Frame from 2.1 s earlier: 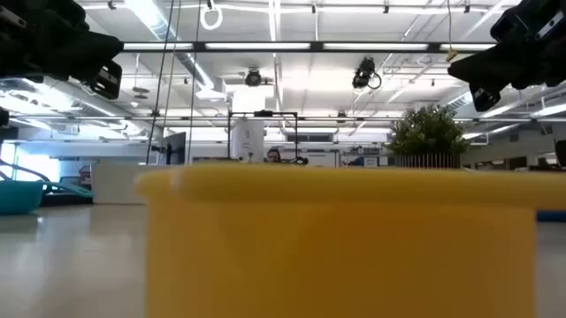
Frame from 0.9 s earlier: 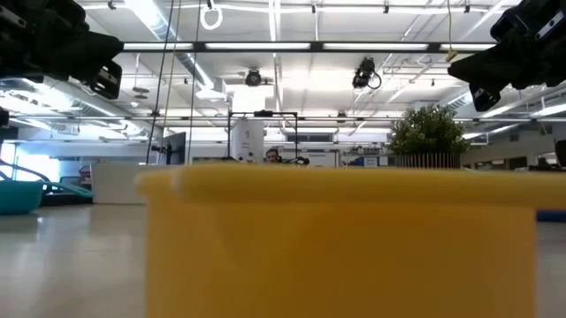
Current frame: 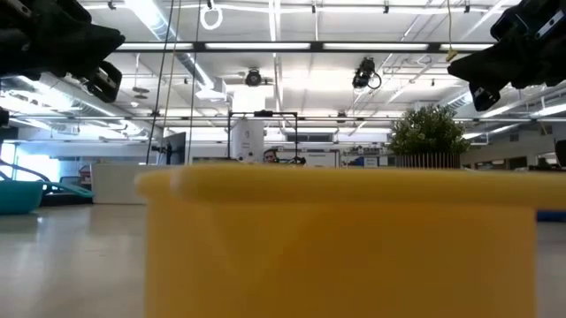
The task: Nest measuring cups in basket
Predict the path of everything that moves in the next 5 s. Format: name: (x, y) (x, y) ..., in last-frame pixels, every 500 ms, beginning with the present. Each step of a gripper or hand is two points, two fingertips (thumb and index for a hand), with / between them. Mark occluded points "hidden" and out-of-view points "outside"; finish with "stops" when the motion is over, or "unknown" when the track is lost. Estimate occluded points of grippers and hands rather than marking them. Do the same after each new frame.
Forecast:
robot's left gripper: (123, 41)/(119, 37) (129, 45)/(126, 41) (145, 52)/(144, 52) (171, 37)/(171, 37) (215, 26)/(215, 25) (231, 51)/(232, 51) (244, 46)/(249, 40) (273, 82)/(277, 76) (288, 124)/(291, 123) (286, 162)/(285, 164) (287, 165)/(284, 169)
robot's right gripper: (450, 69)/(447, 72) (450, 69)/(447, 72) (448, 50)/(446, 55) outside/(457, 4) outside (457, 2)/(457, 3) (447, 0)/(447, 1) (430, 9)/(430, 10) (417, 20)/(417, 21) (411, 21)/(411, 22) (409, 26)/(409, 27)

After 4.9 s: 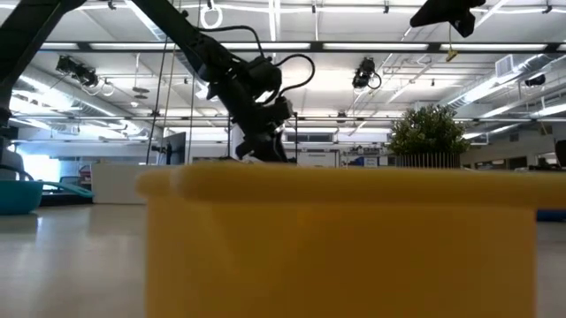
black metal bracket: hidden hidden hidden hidden hidden (281, 17) (281, 33) (282, 48) (272, 57) (261, 58) hidden
human hand: outside outside outside outside outside (212, 2)/(273, 48) (165, 9)/(247, 92) (138, 32)/(222, 129) (113, 47)/(187, 144) (93, 49)/(163, 147) outside
robot's left gripper: (288, 165)/(285, 169) (287, 170)/(284, 175) (291, 176)/(286, 182) (316, 162)/(312, 167) (321, 158)/(321, 159) (314, 177)/(315, 179) (313, 180)/(313, 182) (306, 182)/(306, 183) (305, 185)/(305, 186) (301, 185)/(301, 185) (288, 154)/(288, 154)

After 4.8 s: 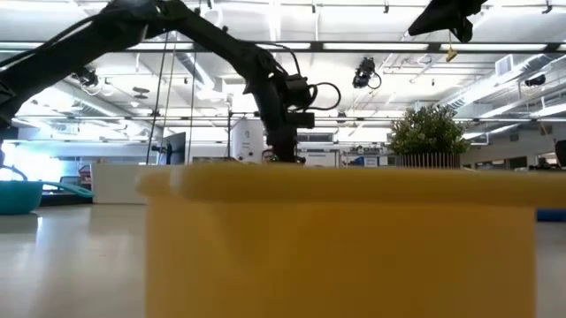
orange measuring cup: hidden hidden (271, 96) (260, 141) hidden hidden hidden hidden hidden hidden hidden
robot's left gripper: (294, 172)/(295, 172) (271, 121)/(271, 121) (265, 83)/(265, 82) (260, 125)/(260, 125) (267, 168)/(267, 168) (265, 181)/(266, 180) (265, 177)/(267, 175) (262, 108)/(264, 104) (220, 57)/(221, 49) (212, 51)/(213, 43) (208, 48)/(209, 40)
robot's right gripper: (408, 33)/(408, 34) (409, 30)/(409, 31) (409, 30)/(409, 30) (410, 29)/(410, 30) (410, 29)/(410, 30) (410, 29)/(410, 30) (407, 24)/(407, 26) (404, 25)/(404, 26) (404, 25)/(404, 25) (384, 61)/(384, 61) (394, 86)/(395, 89)

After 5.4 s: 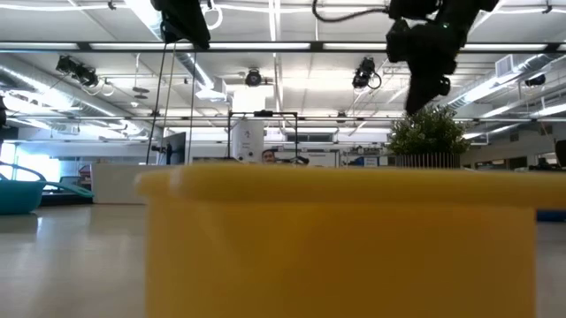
blue measuring cup: (548, 207) (548, 207) (548, 207) (548, 207) hidden hidden (345, 116) (291, 136) (273, 163) hidden hidden
robot's left gripper: (208, 48)/(209, 40) (209, 47)/(210, 40) (210, 47)/(211, 39) (212, 45)/(214, 38) (213, 45)/(214, 37) (206, 49)/(207, 41) (195, 53)/(195, 46) (181, 29)/(181, 21) (175, 27)/(175, 19) stops
robot's right gripper: (408, 111)/(409, 116) (476, 136)/(475, 139) (520, 166)/(519, 167) (522, 194)/(521, 194) (504, 196)/(504, 196) (436, 146)/(436, 147) (341, 117)/(341, 117) (287, 135)/(287, 135) (270, 159)/(270, 159) (269, 159)/(268, 160) (299, 145)/(299, 146)

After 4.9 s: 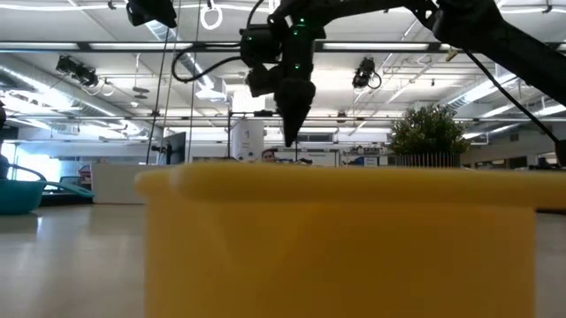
red measuring cup: hidden hidden hidden hidden hidden hidden (354, 171) (381, 177) (397, 179) (391, 169) (384, 155)
robot's right gripper: (290, 145)/(289, 146) (320, 156)/(325, 158) (338, 178)/(342, 179) (326, 181)/(330, 183) (348, 204)/(351, 204) (356, 194)/(356, 194) (351, 184)/(351, 184) (378, 192)/(378, 192) (391, 197)/(391, 197) (385, 179)/(385, 180) (382, 159)/(382, 159)

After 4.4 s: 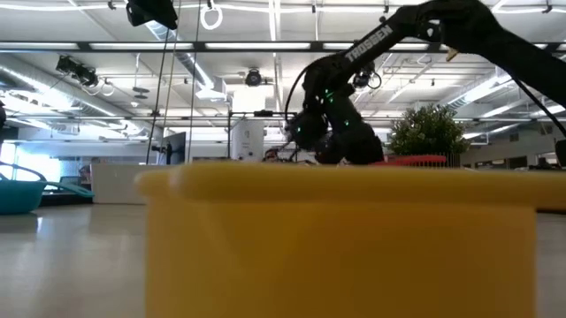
red measuring cup: (393, 171) (385, 158) (378, 144) (359, 144) (340, 144) (327, 147) (330, 164) (329, 175) hidden hidden hidden
robot's left gripper: (176, 29)/(176, 21) (176, 29)/(176, 21) (179, 27)/(179, 19) (181, 26)/(182, 17) (181, 26)/(182, 17) (181, 27)/(183, 19) (181, 27)/(182, 19) (181, 27)/(182, 19) (196, 64)/(200, 60) (211, 95)/(216, 93) (250, 117)/(253, 114)
robot's right gripper: (387, 189)/(387, 189) (382, 158)/(382, 158) (370, 154)/(370, 154) (323, 142)/(323, 143) (327, 151)/(327, 151) (317, 151)/(317, 151) (324, 174)/(324, 174) (334, 175)/(333, 175) (346, 147)/(346, 148) (346, 101)/(346, 101) (378, 56)/(378, 56)

